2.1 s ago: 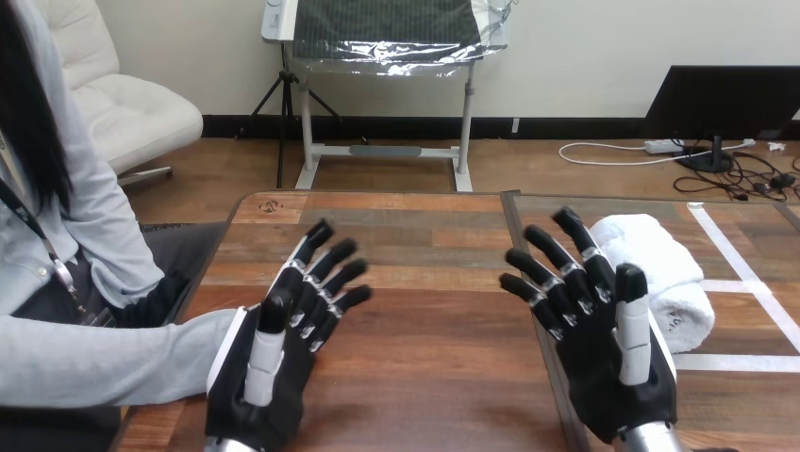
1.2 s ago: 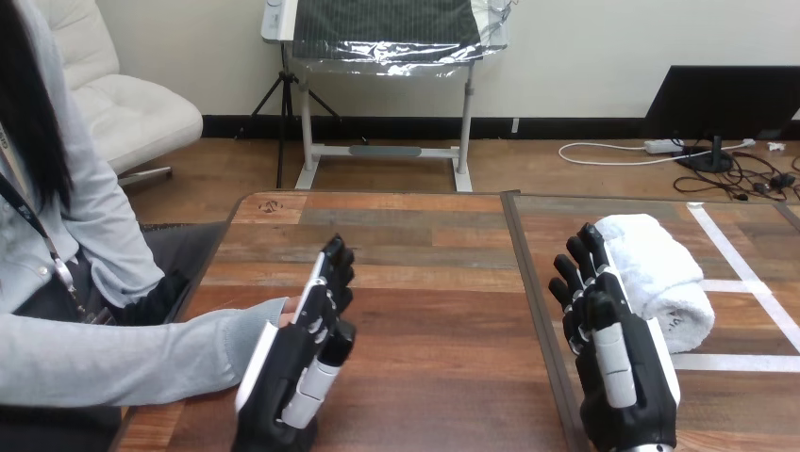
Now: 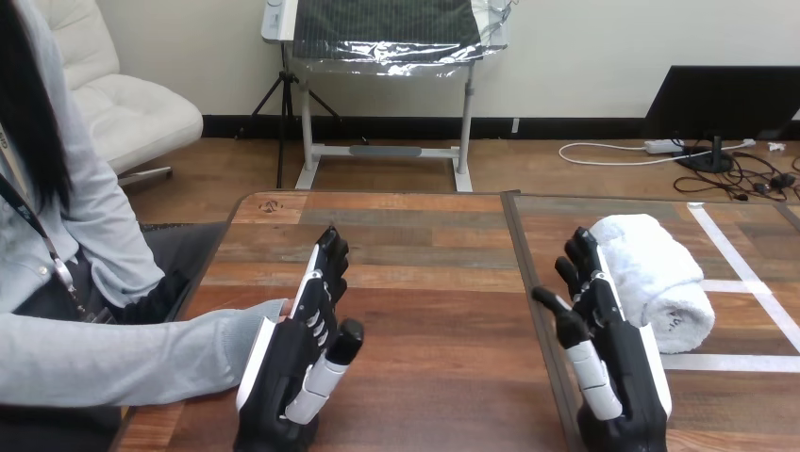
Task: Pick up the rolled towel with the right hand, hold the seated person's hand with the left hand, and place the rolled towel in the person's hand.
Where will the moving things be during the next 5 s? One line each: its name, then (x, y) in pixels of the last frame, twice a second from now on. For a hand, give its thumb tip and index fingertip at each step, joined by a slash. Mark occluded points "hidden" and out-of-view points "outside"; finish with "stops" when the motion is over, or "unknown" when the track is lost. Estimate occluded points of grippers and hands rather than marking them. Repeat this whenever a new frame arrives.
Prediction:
left robot hand: (354, 325)/(332, 228) (366, 325)/(338, 225) (375, 327)/(342, 225) (385, 330)/(350, 226) (388, 330)/(351, 226) (383, 328)/(349, 225) (382, 328)/(350, 227) (387, 332)/(360, 231) (392, 336)/(368, 234) stops
right robot hand: (565, 318)/(581, 230) (549, 322)/(566, 232) (561, 304)/(591, 211) (598, 269)/(642, 176) (662, 198)/(743, 104) (729, 118)/(793, 42) (769, 63)/(798, 11) (774, 42)/(798, 11) (740, 75)/(798, 43) (703, 131)/(796, 100) (679, 166)/(781, 138)

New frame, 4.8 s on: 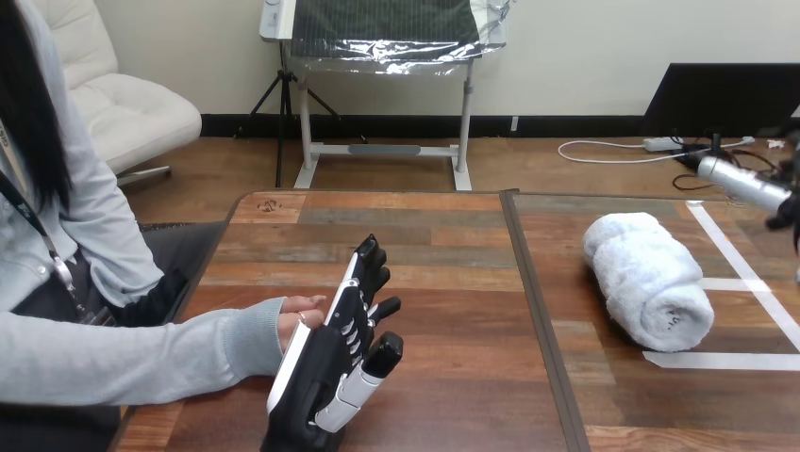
left robot hand: (394, 337)/(372, 236) (394, 337)/(372, 236) (395, 338)/(375, 237) (398, 339)/(378, 238) (400, 341)/(380, 238) (401, 342)/(382, 237) (402, 343)/(384, 237) (401, 348)/(382, 241) (400, 353)/(381, 244) (399, 355)/(381, 245) (397, 359)/(380, 246)
right robot hand: (681, 156)/(784, 127) (675, 180)/(778, 155) (660, 197)/(761, 174) (645, 207)/(743, 182) (631, 220)/(725, 191) (612, 242)/(700, 211) (594, 263)/(681, 232) (591, 272)/(681, 242) (594, 280)/(685, 248) (598, 288)/(687, 253) (602, 295)/(690, 257)

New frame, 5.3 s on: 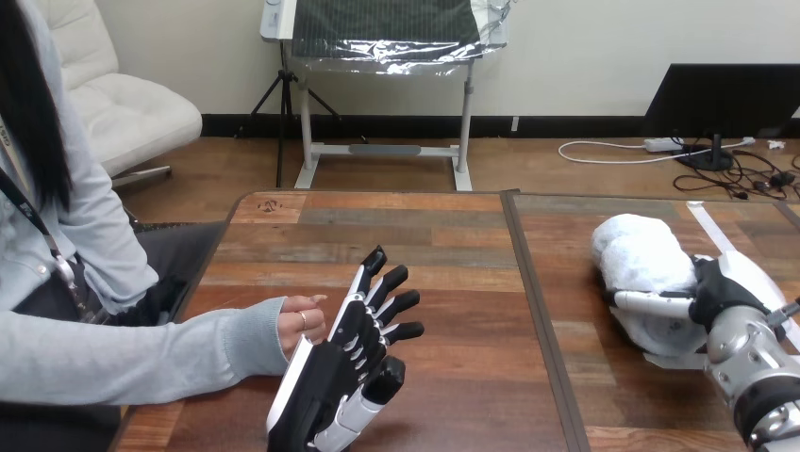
white rolled towel: (651, 283) (650, 288) (646, 292) (651, 292) (656, 283) (639, 273) (597, 250) (580, 215) (575, 197) (569, 193) (562, 196)
left robot hand: (395, 361)/(380, 247) (389, 363)/(372, 248) (385, 363)/(375, 245) (384, 365)/(378, 246) (387, 369)/(386, 254) (397, 376)/(395, 253) (422, 393)/(395, 248) (426, 394)/(368, 234) (403, 380)/(332, 218) (369, 362)/(294, 204) (331, 351)/(258, 196)
right robot hand: (604, 298)/(691, 258) (619, 320)/(698, 267) (628, 323)/(700, 270) (634, 318)/(710, 275) (638, 304)/(718, 280) (620, 295)/(694, 280) (584, 280)/(653, 264) (572, 256)/(640, 241) (569, 247)/(638, 232) (563, 251)/(633, 231) (559, 255)/(628, 230)

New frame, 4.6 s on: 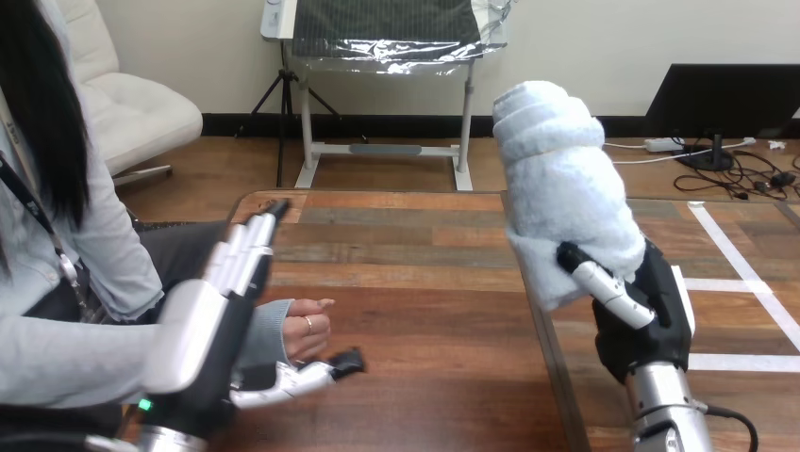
left robot hand: (360, 358)/(286, 202) (324, 350)/(251, 195) (303, 350)/(251, 196) (282, 351)/(251, 198) (277, 367)/(266, 232) (275, 383)/(274, 261) (276, 397)/(279, 284) (274, 395)/(276, 288) (272, 389)/(273, 289) (268, 382)/(271, 294) (261, 374)/(268, 301)
right robot hand: (561, 253)/(630, 232) (559, 256)/(628, 230) (559, 258)/(628, 223) (560, 259)/(629, 216) (562, 266)/(632, 215) (562, 269)/(632, 214) (556, 277)/(627, 216) (560, 280)/(632, 214) (567, 282)/(639, 214) (572, 285)/(645, 219) (573, 289)/(647, 225)
person's hand: (334, 302)/(324, 325) (341, 302)/(331, 326) (349, 311)/(337, 332) (356, 320)/(343, 338) (361, 326)/(346, 343) (362, 329)/(346, 344) (362, 333)/(347, 347) (360, 335)/(348, 349) (360, 337)/(348, 351) (361, 342)/(348, 354) (362, 345)/(348, 356)

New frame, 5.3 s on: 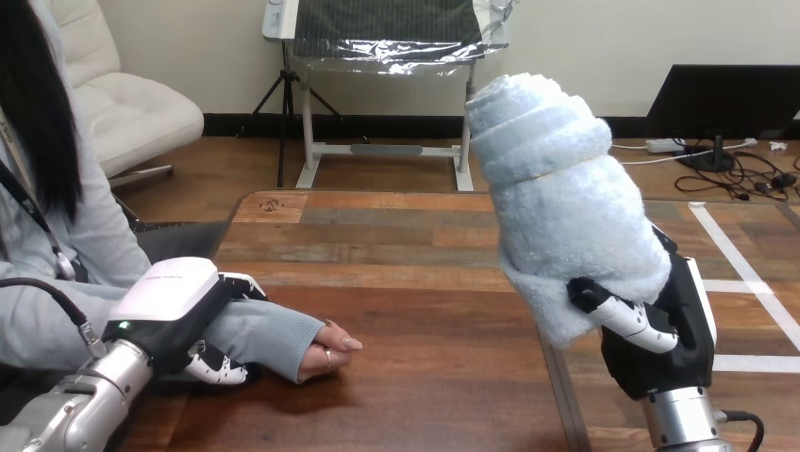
white rolled towel: (565, 209) (565, 209) (556, 218) (543, 234) (527, 243) (510, 249) (494, 256) (475, 271) (456, 286) (438, 300) (419, 306)
left robot hand: (258, 372)/(265, 303) (258, 372)/(262, 305) (261, 373)/(261, 306) (265, 377)/(267, 307) (275, 372)/(279, 300) (286, 365)/(291, 290) (298, 357)/(304, 281) (306, 347)/(313, 271) (312, 339)/(320, 263) stops
right robot hand: (572, 291)/(646, 226) (571, 291)/(646, 226) (564, 297)/(636, 233) (552, 306)/(621, 248) (537, 311)/(603, 254) (522, 313)/(585, 258) (506, 316)/(566, 262) (490, 328)/(545, 269) (473, 340)/(525, 277) (456, 354)/(506, 288) (439, 363)/(486, 293)
person's hand: (362, 346)/(349, 356) (364, 342)/(349, 355) (366, 345)/(351, 357) (372, 344)/(358, 357) (382, 331)/(380, 354) (393, 316)/(404, 350) (404, 301)/(429, 346) (404, 296)/(438, 342) (402, 293)/(447, 336) (386, 297)/(439, 321) (360, 284)/(427, 306)

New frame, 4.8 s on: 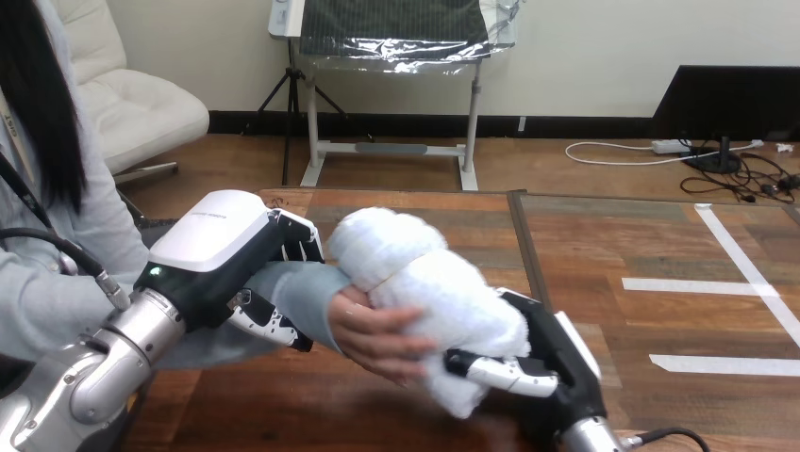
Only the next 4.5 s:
white rolled towel: (428, 306) (406, 307) (407, 307) (408, 306) (409, 306) (408, 304) (405, 301) (402, 297) (399, 293) (398, 290)
left robot hand: (310, 345)/(322, 265) (314, 343)/(320, 257) (317, 340)/(321, 251) (320, 337)/(323, 246) (322, 335)/(324, 241) (322, 335)/(323, 238) (322, 335)/(320, 229) (326, 333)/(322, 216) (332, 332)/(323, 202) (336, 331)/(325, 191)
right robot hand: (448, 361)/(495, 292) (426, 366)/(472, 293) (425, 365)/(472, 293) (424, 365)/(472, 293) (424, 365)/(472, 293) (421, 363)/(470, 294) (417, 363)/(467, 296) (417, 357)/(466, 300) (419, 349)/(465, 305) (420, 342)/(465, 310)
person's hand: (372, 296)/(426, 311) (341, 266)/(429, 298) (351, 256)/(412, 279) (361, 245)/(395, 260) (370, 238)/(381, 245) (375, 245)/(378, 252) (381, 252)/(378, 259) stops

